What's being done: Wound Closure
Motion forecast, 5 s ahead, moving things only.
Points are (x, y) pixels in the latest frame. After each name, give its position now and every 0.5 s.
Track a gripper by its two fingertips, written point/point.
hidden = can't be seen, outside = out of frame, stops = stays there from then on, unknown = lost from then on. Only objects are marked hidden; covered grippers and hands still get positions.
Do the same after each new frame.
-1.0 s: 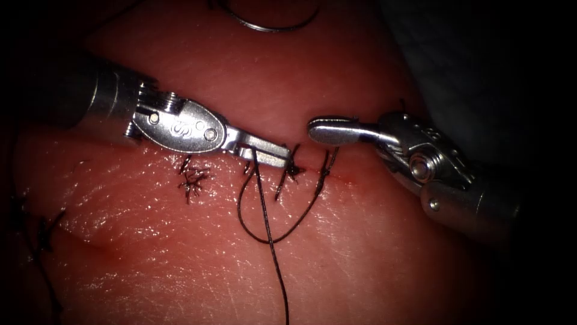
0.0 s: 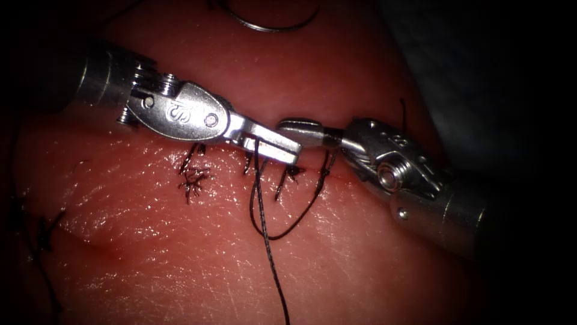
black suture thread: (270, 235) (282, 226) (295, 217) (289, 210) (271, 209) (257, 215) (247, 223) (261, 227) (277, 231) (287, 235) (302, 231)
left gripper: (300, 148)/(296, 160) (317, 129)/(312, 141) (335, 109)/(328, 121) (329, 100)/(321, 112) (312, 111)/(305, 122) (305, 142)/(299, 152) (303, 184)/(297, 196) (315, 201)/(310, 213) (325, 192)/(321, 204) (334, 195)/(330, 208) (347, 190)/(343, 202)
right gripper: (278, 131)/(279, 125) (258, 146)/(258, 140) (238, 162)/(238, 156) (231, 166)/(232, 158) (257, 157)/(258, 149) (291, 139)/(294, 132) (298, 131)/(301, 125) (315, 125)/(318, 121) (309, 138)/(326, 126) (314, 146)/(337, 135) (322, 134)/(345, 124)

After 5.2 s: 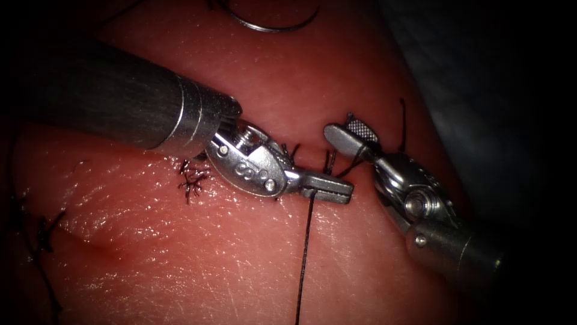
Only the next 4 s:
black suture thread: (307, 230) (308, 231) (301, 226) (291, 212) (325, 208) (307, 233) (291, 245) (280, 253) (276, 254)
left gripper: (352, 188)/(348, 200) (352, 193)/(349, 205) (345, 180)/(342, 191) (332, 138)/(329, 150) (352, 77)/(350, 88) (349, 40)/(347, 49) (342, 38)/(340, 46) (340, 36)/(338, 44) (347, 34)/(346, 41)
right gripper: (325, 129)/(348, 120) (321, 119)/(337, 114) (322, 121)/(327, 118) (321, 127)/(325, 124) (314, 144)/(317, 140) (307, 165)/(310, 159) (303, 183)/(306, 176) (299, 197)/(302, 189) (297, 203)/(299, 196)

